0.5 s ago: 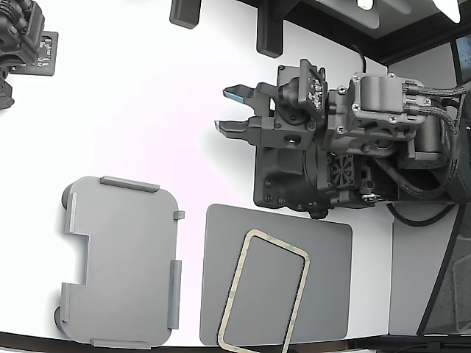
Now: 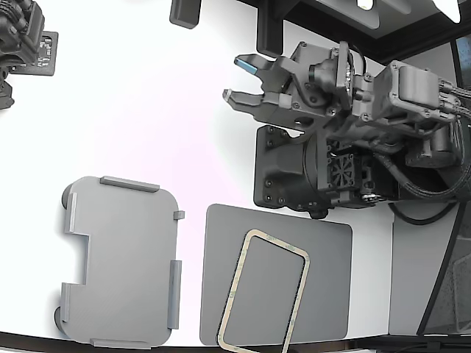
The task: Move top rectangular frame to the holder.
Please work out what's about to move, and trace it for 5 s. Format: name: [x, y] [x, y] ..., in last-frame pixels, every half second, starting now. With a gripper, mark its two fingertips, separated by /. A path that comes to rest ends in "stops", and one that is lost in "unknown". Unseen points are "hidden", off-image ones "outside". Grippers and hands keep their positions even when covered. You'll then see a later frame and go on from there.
beige rectangular frame: [265, 296] [265, 296] [265, 296] [265, 296] [265, 296] [265, 296] [265, 294] [268, 301] [247, 304] [185, 282] [123, 260]
black robot gripper: [235, 60]/[224, 95] [246, 185]/[231, 192] [257, 310]/[238, 290] [241, 324]/[225, 306] [233, 333]/[218, 318] [227, 327]/[216, 316] [223, 319]/[217, 313] [225, 315]/[221, 308] [218, 296]/[214, 289] [191, 258]/[188, 257] [163, 220]/[161, 224]

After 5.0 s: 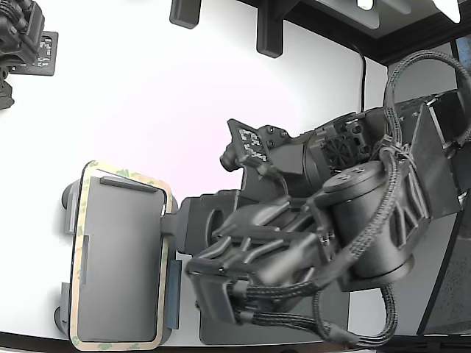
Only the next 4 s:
black robot gripper: [163, 220]/[161, 224] [162, 224]/[160, 229] [162, 228]/[159, 233] [163, 231]/[160, 235] [166, 231]/[163, 235] [168, 219]/[158, 232] [188, 160]/[164, 178] [217, 82]/[208, 117] [229, 91]/[220, 125]

